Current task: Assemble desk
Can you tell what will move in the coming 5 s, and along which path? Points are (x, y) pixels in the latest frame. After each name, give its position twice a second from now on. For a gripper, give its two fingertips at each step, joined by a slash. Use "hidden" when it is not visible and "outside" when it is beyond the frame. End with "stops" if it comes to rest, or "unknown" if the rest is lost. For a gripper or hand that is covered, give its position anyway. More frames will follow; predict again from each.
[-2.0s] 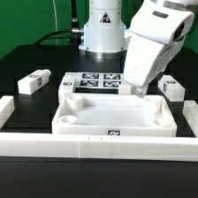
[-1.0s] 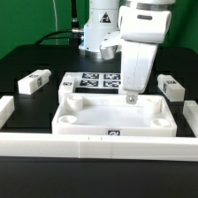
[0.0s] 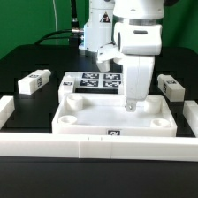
white square tabletop: (114, 116) (114, 116) (114, 118) (114, 120) (121, 120) (129, 121) (137, 121) stops
gripper: (131, 107)/(128, 93) (127, 115)/(125, 100) (126, 109)/(126, 104) (126, 108)/(126, 106) (138, 109)/(137, 107) (145, 109)/(145, 108) (147, 116)/(143, 102) (151, 105)/(150, 92) (163, 92)/(166, 82) (157, 91)/(173, 82) (160, 89)/(187, 84)

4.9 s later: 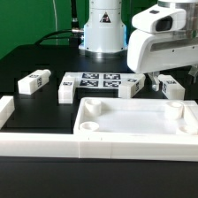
white table leg with tags: (171, 88) (171, 88) (171, 88) (171, 88) (171, 88) hidden hidden hidden hidden (165, 66) (170, 67)
gripper: (161, 89)/(186, 84) (163, 88)/(192, 85) (163, 88)/(192, 86) (164, 87)/(192, 85) (160, 87)/(188, 86) (160, 89)/(187, 87) (162, 92)/(184, 91) (167, 92)/(179, 91) (167, 83)/(179, 82) (162, 65)/(175, 64) (165, 69)/(179, 67)

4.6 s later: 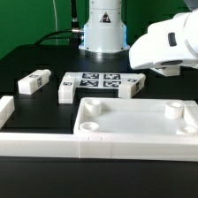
white table leg with tags: (165, 66) (171, 67) (177, 68) (184, 64) (194, 66) (196, 71) (192, 77) (195, 80) (196, 85) (195, 92) (195, 94)
gripper: (163, 66)/(176, 64) (167, 63)/(181, 62) (176, 57)/(191, 55) (184, 49)/outside (190, 47)/outside (196, 45)/outside (190, 52)/outside (193, 53)/outside (195, 59)/outside (193, 66)/outside (192, 69)/outside

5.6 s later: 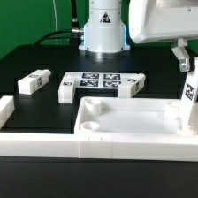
white table leg with tags: (194, 95) (193, 95) (192, 97) (191, 98) (190, 98) stops
gripper: (192, 70)/outside (191, 69)/outside (189, 72)/outside (188, 74)/outside (187, 74)/outside (180, 71)/outside (178, 64)/outside (177, 69)/outside (179, 77)/outside (179, 78)/outside (187, 76)/outside

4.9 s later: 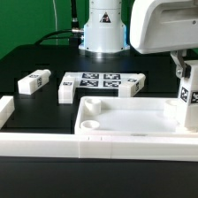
gripper: (187, 76)/outside (184, 76)/outside (183, 75)/outside (187, 74)/outside (179, 72)/outside (175, 74)/outside (178, 76)/outside (178, 80)/outside (187, 79)/outside (184, 78)/outside (181, 77)/outside

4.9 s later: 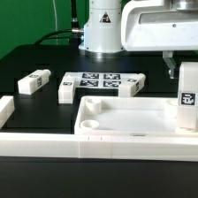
gripper: (180, 77)/outside (183, 77)/outside (177, 75)/outside (175, 78)/outside (176, 80)/outside (179, 83)/outside (187, 82)/outside (187, 81)/outside (183, 81)/outside (182, 80)/outside (175, 79)/outside

